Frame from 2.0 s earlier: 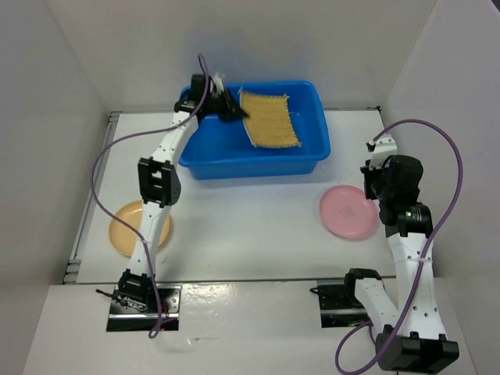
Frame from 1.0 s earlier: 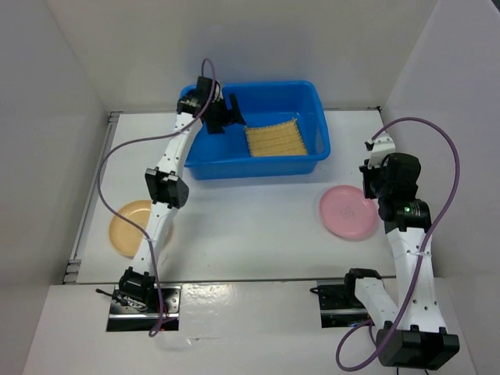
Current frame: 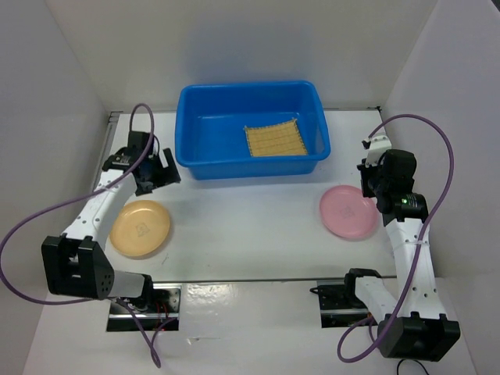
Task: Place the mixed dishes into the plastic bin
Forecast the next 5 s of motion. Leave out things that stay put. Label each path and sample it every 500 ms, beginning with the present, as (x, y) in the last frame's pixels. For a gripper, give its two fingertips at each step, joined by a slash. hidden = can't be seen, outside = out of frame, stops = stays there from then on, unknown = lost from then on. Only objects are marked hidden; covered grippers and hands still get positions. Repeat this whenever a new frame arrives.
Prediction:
orange plate: (140, 228) (140, 228) (140, 228) (147, 235) (157, 186) (199, 114) (266, 121) (277, 125) (280, 135) stops
robot's left gripper: (152, 190)/(178, 181) (166, 213)/(189, 200) (161, 224)/(181, 209) (171, 218)/(172, 218) (167, 164)/(167, 164) (231, 88)/(231, 88) (287, 127)/(287, 127) (294, 131)/(294, 131) (293, 123)/(295, 124) (287, 133)/(308, 139) (308, 188)/(335, 191)
robot's right gripper: (366, 180)/(366, 180) (366, 180)/(366, 180) (366, 179)/(366, 179) (365, 179)/(368, 178) (366, 179)/(369, 179) (367, 180)/(369, 179) (367, 180)/(369, 179) (367, 180)/(369, 179) (366, 180)/(368, 179) (363, 181)/(374, 179) (363, 182)/(382, 179)

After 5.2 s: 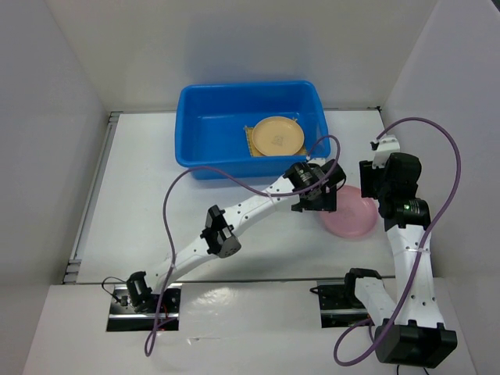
pink plate: (348, 212) (348, 212) (348, 212) (348, 212) (348, 212) (343, 213) (344, 203) (327, 176) (302, 149) (284, 132) (282, 135)
robot's left gripper: (302, 210)/(327, 211) (303, 222)/(327, 221) (295, 208)/(321, 209) (228, 198)/(258, 199) (193, 206)/(222, 205) (174, 209)/(204, 209) (173, 210)/(203, 211) (171, 207)/(201, 207) stops
robot's right gripper: (365, 182)/(384, 180) (373, 182)/(391, 181) (366, 180)/(397, 179) (354, 187)/(378, 178) (349, 197)/(368, 186) (352, 201)/(361, 196) (361, 190)/(361, 190) (346, 152)/(346, 152) (308, 106)/(308, 106) (298, 118)/(298, 118) (297, 114)/(297, 114)

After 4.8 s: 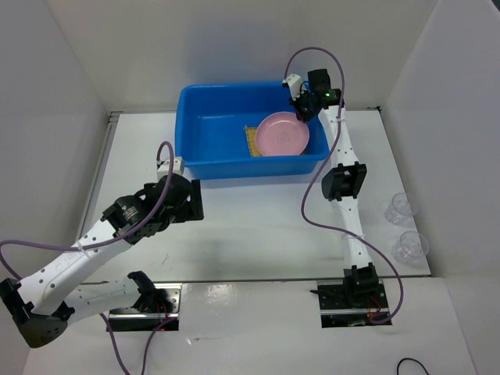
clear plastic cup: (401, 209) (401, 209) hidden (401, 209) hidden hidden (244, 114) (241, 147) stops
robot's left gripper: (170, 208)/(199, 207) (171, 209)/(201, 208) (166, 208)/(196, 206) (167, 208)/(197, 206) (167, 207)/(196, 205) (166, 207)/(195, 205) (156, 207)/(184, 203) (155, 207)/(183, 202) (155, 207)/(184, 202) (152, 207)/(181, 201) (147, 208)/(174, 202)
robot's right gripper: (297, 118)/(297, 118) (291, 115)/(307, 101) (330, 130)/(355, 116) (378, 216)/(404, 210) (384, 214)/(396, 211) (399, 125)/(399, 125) (258, 101)/(258, 101) (238, 152)/(238, 152) (236, 156)/(238, 152) (231, 127)/(248, 102) (368, 172)/(398, 161)

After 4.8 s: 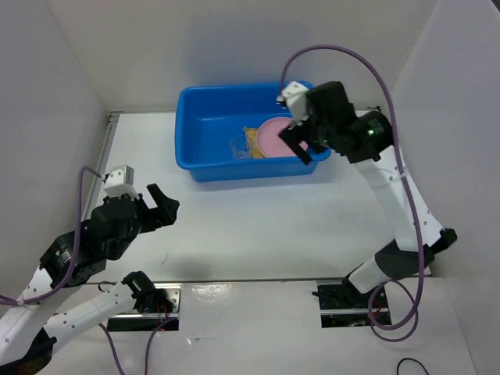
robot's right gripper: (303, 148)/(327, 125) (373, 234)/(403, 226) (393, 248)/(423, 244) (400, 257)/(409, 255) (414, 206)/(414, 206) (337, 114)/(337, 113) (241, 120)/(241, 119) (207, 143)/(207, 143) (203, 153)/(203, 153) (211, 152)/(211, 151) (217, 156)/(219, 144)

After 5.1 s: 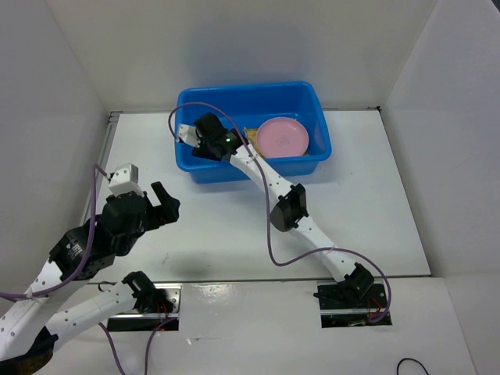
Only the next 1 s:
robot's left gripper: (149, 208)/(178, 201) (147, 208)/(174, 201) (159, 208)/(188, 204)
robot's right gripper: (213, 153)/(217, 135) (221, 85)/(248, 59) (363, 135)/(396, 121)

